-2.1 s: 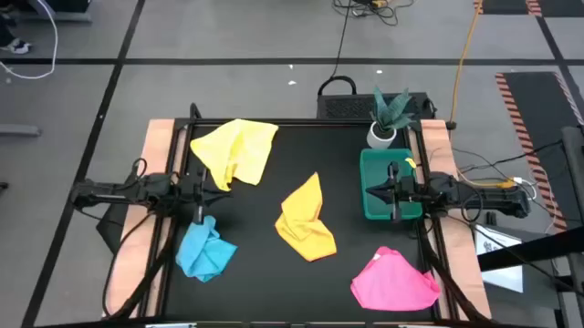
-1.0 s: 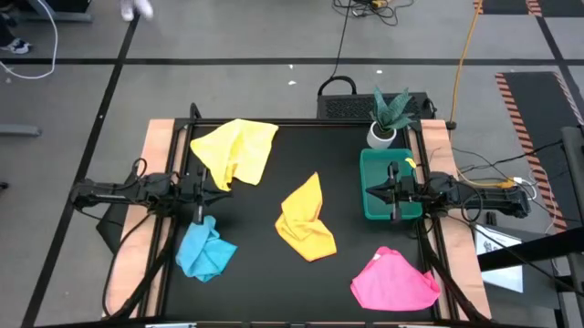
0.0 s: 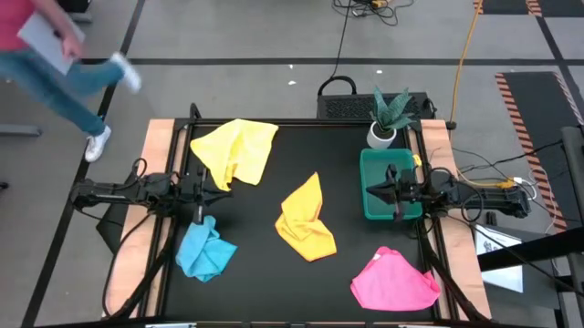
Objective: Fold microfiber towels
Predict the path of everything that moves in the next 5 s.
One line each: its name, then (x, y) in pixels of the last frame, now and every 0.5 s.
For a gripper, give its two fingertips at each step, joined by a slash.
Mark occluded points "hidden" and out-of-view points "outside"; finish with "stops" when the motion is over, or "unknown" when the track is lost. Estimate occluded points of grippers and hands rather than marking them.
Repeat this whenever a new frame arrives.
right gripper: (366, 189)/(366, 191) (361, 205)/(361, 208) (342, 206)/(343, 210) (328, 204)/(329, 210) (318, 201)/(321, 212) (313, 202)/(316, 213) (310, 204)/(313, 215) (307, 210)/(308, 220) (301, 212)/(303, 222) (295, 220)/(297, 229) (294, 211)/(296, 220)

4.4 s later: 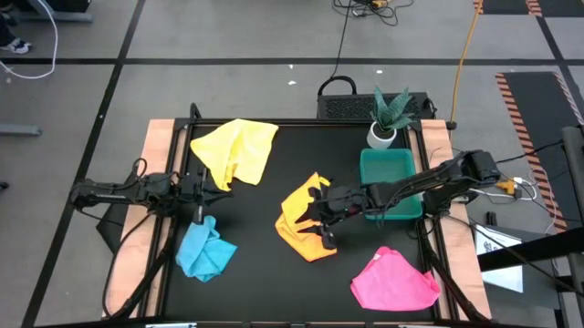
orange microfiber towel: (306, 222) (305, 224) (305, 226) (304, 226) (304, 224) (303, 221) (304, 215) (306, 209) stops
right gripper: (295, 222)/(297, 231) (294, 213)/(296, 222) (293, 203)/(295, 212) (293, 195)/(294, 204) (293, 192)/(294, 198) (294, 189)/(295, 192) (302, 205)/(304, 209) (311, 222)/(312, 225) (317, 232)/(320, 240) (314, 233)/(319, 245) (309, 221)/(312, 232)

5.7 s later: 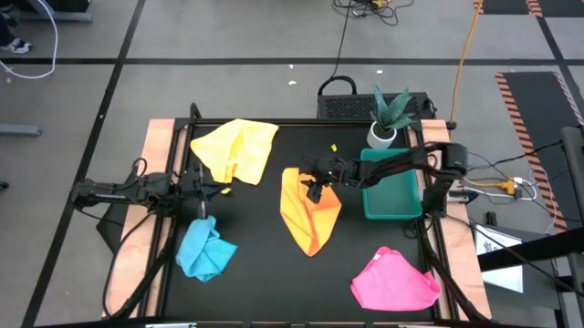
orange microfiber towel: (309, 207) (309, 207) (309, 207) (311, 211) (312, 217) (314, 222) (317, 229) (320, 235) (320, 236) (317, 228) (312, 213)
left gripper: (231, 184)/(231, 187) (228, 179)/(228, 182) (229, 180)/(229, 183) (245, 197)/(244, 202) (265, 219)/(264, 225) (284, 240)/(283, 249) (296, 246)/(292, 258) (306, 248)/(300, 263) (301, 235)/(297, 245) (284, 214)/(285, 218) (265, 196)/(266, 199)
right gripper: (301, 173)/(300, 182) (289, 173)/(292, 178) (291, 178)/(292, 181) (298, 195)/(300, 198) (307, 214)/(309, 218) (317, 234)/(318, 238) (327, 250)/(329, 254) (339, 265)/(340, 268) (341, 264)/(343, 267) (341, 251)/(341, 254) (343, 234)/(344, 237)

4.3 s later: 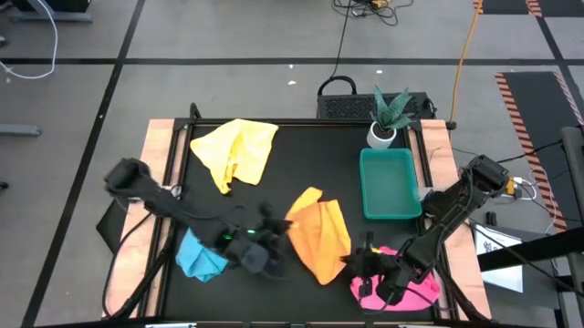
orange microfiber towel: (319, 234) (314, 219) (308, 204) (302, 197) (295, 226) (294, 233) (293, 236) (293, 238) (301, 251) (297, 247) (300, 254)
left gripper: (292, 221)/(292, 225) (273, 203)/(273, 206) (254, 185)/(255, 188) (241, 174)/(242, 177) (253, 194)/(255, 197) (260, 206)/(259, 212) (265, 215)/(262, 226) (270, 225)/(265, 240) (282, 219)/(280, 227) (296, 222)/(294, 226) (295, 221)/(294, 225)
right gripper: (339, 258)/(340, 261) (342, 241)/(343, 244) (345, 223)/(345, 227) (340, 220)/(340, 224) (306, 275)/(308, 279) (308, 276)/(311, 281) (319, 263)/(323, 271) (330, 250)/(335, 261) (337, 272)/(339, 277) (323, 262)/(326, 267) (335, 281)/(337, 285)

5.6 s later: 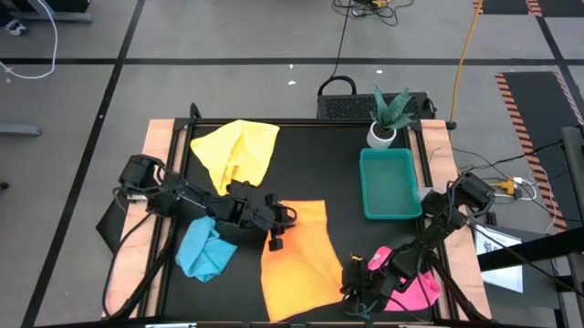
orange microfiber towel: (302, 261) (303, 257) (303, 257) (303, 259) (302, 260) (301, 259) (300, 248) (306, 229) (302, 231) (299, 233) (297, 234)
left gripper: (293, 219)/(292, 224) (299, 214)/(302, 227) (301, 219)/(303, 225) (298, 219)/(298, 223) (293, 216)/(293, 219) (286, 212)/(285, 217) (262, 198)/(265, 221) (264, 185)/(264, 189) (263, 208)/(261, 218) (261, 231)/(259, 247) (252, 256)/(247, 276)
right gripper: (340, 289)/(342, 292) (340, 287)/(342, 292) (339, 287)/(341, 292) (340, 287)/(342, 292) (337, 278)/(339, 283) (329, 252)/(330, 259) (307, 202)/(304, 220) (318, 195)/(315, 216) (320, 226)/(315, 245) (322, 256)/(316, 274) (330, 276)/(322, 292)

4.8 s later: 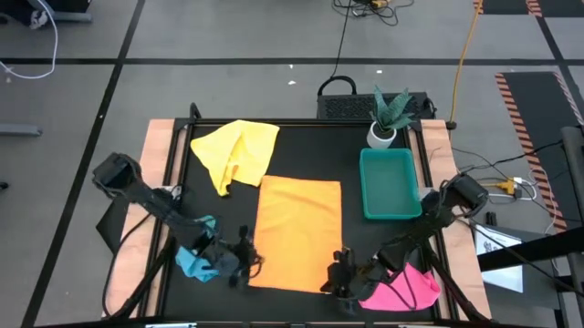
orange microfiber towel: (297, 234) (297, 234) (297, 234) (298, 235) (298, 238) (299, 242) (300, 242) (299, 238) (302, 248) (303, 253) (303, 248)
left gripper: (256, 246)/(252, 266) (246, 271)/(241, 290) (258, 273)/(251, 288) (262, 276)/(258, 283) (262, 280)/(260, 283) (260, 272)/(258, 275) (261, 242)/(260, 246) (264, 220)/(263, 223) (262, 249)/(261, 253) (265, 256)/(264, 259) (268, 230)/(268, 233)
right gripper: (327, 274)/(320, 290) (335, 279)/(326, 295) (337, 278)/(327, 295) (338, 281)/(335, 289) (341, 286)/(341, 290) (343, 282)/(343, 285) (341, 255)/(342, 259) (342, 234)/(343, 238) (350, 272)/(351, 276) (349, 273)/(349, 277) (344, 237)/(345, 241)

